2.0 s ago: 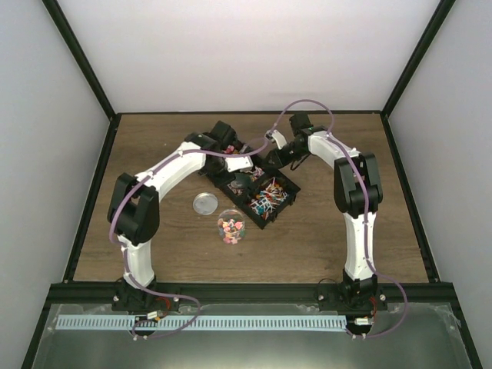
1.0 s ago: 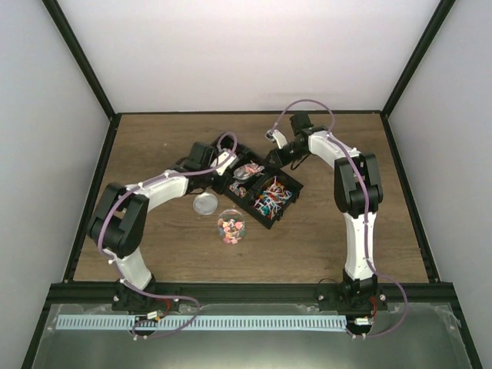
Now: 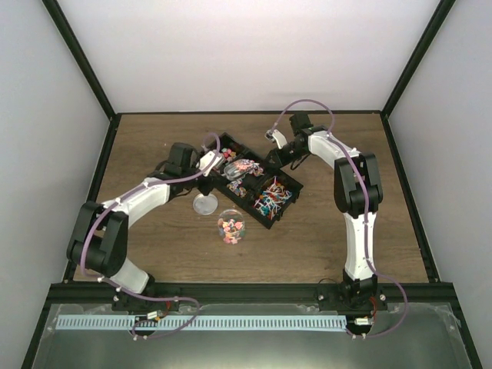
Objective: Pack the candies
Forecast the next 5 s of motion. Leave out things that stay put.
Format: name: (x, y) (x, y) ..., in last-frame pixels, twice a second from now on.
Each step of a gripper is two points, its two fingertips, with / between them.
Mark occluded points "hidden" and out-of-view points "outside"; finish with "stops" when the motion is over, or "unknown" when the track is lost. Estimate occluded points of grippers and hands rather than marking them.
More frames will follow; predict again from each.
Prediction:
metal scoop: (232, 171) (216, 173) (209, 191) (203, 210) (202, 214) (207, 218) (210, 218) (211, 217) (206, 183) (174, 160) (163, 162)
portion of swirl candies: (244, 166) (231, 165) (227, 186) (221, 209) (221, 216) (229, 225) (232, 226) stops
robot's left gripper: (222, 176)/(224, 178) (206, 177)/(207, 179) (194, 198)/(195, 200) (188, 214)/(188, 217) (185, 212)/(185, 215) (188, 214)/(188, 217) (192, 213)/(192, 216) (193, 211)/(192, 214) (195, 190)/(195, 193) (159, 158)/(161, 159) (154, 173)/(156, 173)
robot's right gripper: (263, 165)/(265, 164) (261, 166)/(267, 164) (257, 169)/(272, 162) (257, 169)/(272, 162) (258, 169)/(272, 161) (258, 168)/(273, 161) (258, 168)/(273, 160) (258, 168)/(273, 160) (258, 164)/(273, 156) (263, 155)/(279, 146) (265, 154)/(281, 144)

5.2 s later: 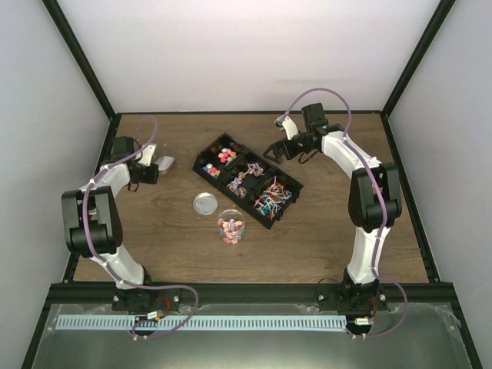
round silver lid: (205, 204) (205, 204) (205, 204) (205, 204) (205, 204) (202, 203) (203, 201) (207, 200) (209, 201) (209, 196) (208, 188)
robot's left gripper: (155, 172)/(157, 173) (154, 183)/(161, 184) (150, 174)/(163, 178) (181, 187)/(191, 192) (188, 196)/(196, 200) (192, 195)/(194, 196) (192, 190)/(193, 190) (202, 198)/(203, 198) (206, 198)/(206, 198) (208, 198)/(208, 198) (203, 192)/(208, 193)
robot's right gripper: (265, 155)/(281, 146) (265, 156)/(281, 147) (264, 156)/(279, 146) (242, 161)/(254, 145) (250, 169)/(260, 150) (252, 169)/(260, 151) (249, 169)/(254, 154) (229, 202)/(223, 184) (222, 214)/(214, 198) (217, 208)/(211, 199) (216, 204)/(214, 200)

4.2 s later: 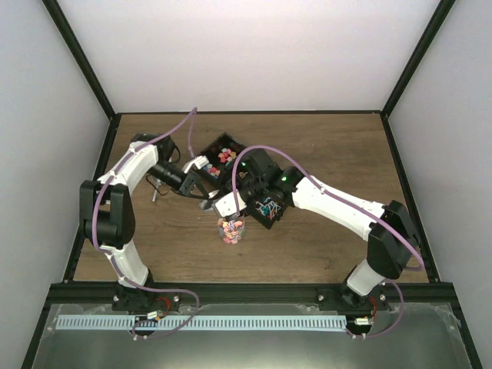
round silver lid: (210, 201) (209, 193) (208, 185) (226, 160) (233, 182) (234, 188) (236, 191) (237, 193) (236, 194) (234, 200) (230, 213)
robot's left gripper: (207, 198)/(207, 198) (208, 198)/(208, 199) (173, 160)/(185, 163) (166, 139)/(188, 165) (218, 163)/(230, 193) (223, 169)/(233, 200) (219, 174)/(233, 204) (228, 176)/(241, 207) (229, 176)/(241, 204) (230, 180)/(241, 207) (223, 199)/(230, 227)
robot's right gripper: (219, 212)/(212, 200) (216, 204)/(214, 200) (214, 197)/(213, 193) (230, 160)/(231, 158) (236, 177)/(237, 178) (236, 177)/(236, 178) (238, 180)/(238, 181) (238, 180)/(238, 181) (238, 180)/(238, 181) (238, 178)/(240, 185) (244, 184)/(250, 188)

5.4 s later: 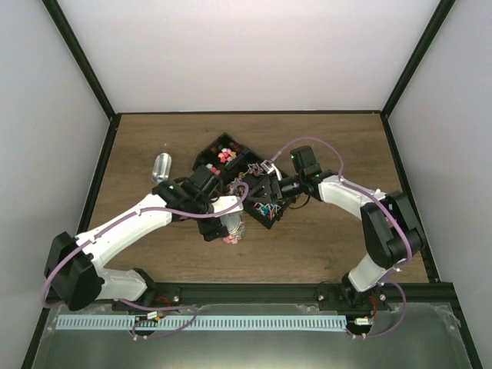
robot's left gripper: (221, 209)/(228, 235) (224, 208)/(231, 233) (226, 209)/(233, 233) (226, 209)/(233, 233) (226, 209)/(233, 233) (225, 206)/(234, 233) (224, 208)/(230, 223) (223, 213)/(227, 222) (228, 209)/(230, 216) (224, 218)/(225, 224) (221, 224)/(222, 229)
robot's right gripper: (247, 197)/(254, 200) (245, 205)/(252, 208) (243, 209)/(250, 212) (240, 214)/(247, 217) (240, 215)/(246, 216) (240, 215)/(247, 216) (241, 214)/(247, 215) (242, 215)/(247, 215) (242, 213)/(247, 214) stops

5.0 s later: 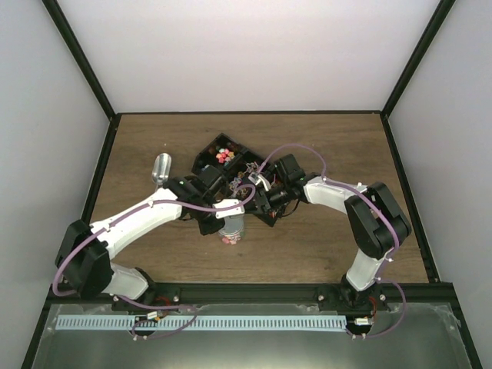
round silver lid: (231, 222) (231, 222) (231, 222) (232, 223) (227, 228) (226, 231) stops
clear candy jar: (231, 227) (231, 227) (231, 227) (231, 227) (227, 232) (226, 236) stops
portion of swirl candies: (232, 228) (232, 228) (232, 228) (232, 228) (228, 234) (226, 237) (225, 238) hidden hidden hidden hidden
robot's left gripper: (221, 223)/(222, 228) (223, 202)/(231, 230) (224, 208)/(234, 234) (226, 210)/(235, 236) (222, 215)/(227, 241) (223, 216)/(222, 246) (219, 215)/(225, 244) stops
robot's right gripper: (241, 211)/(246, 211) (248, 206)/(253, 206) (261, 216)/(270, 202) (266, 216)/(276, 194) (263, 232)/(268, 218) (253, 243)/(256, 227) (239, 257)/(247, 233) (229, 250)/(238, 225) (224, 252)/(234, 227) (221, 250)/(230, 226) (220, 250)/(228, 226)

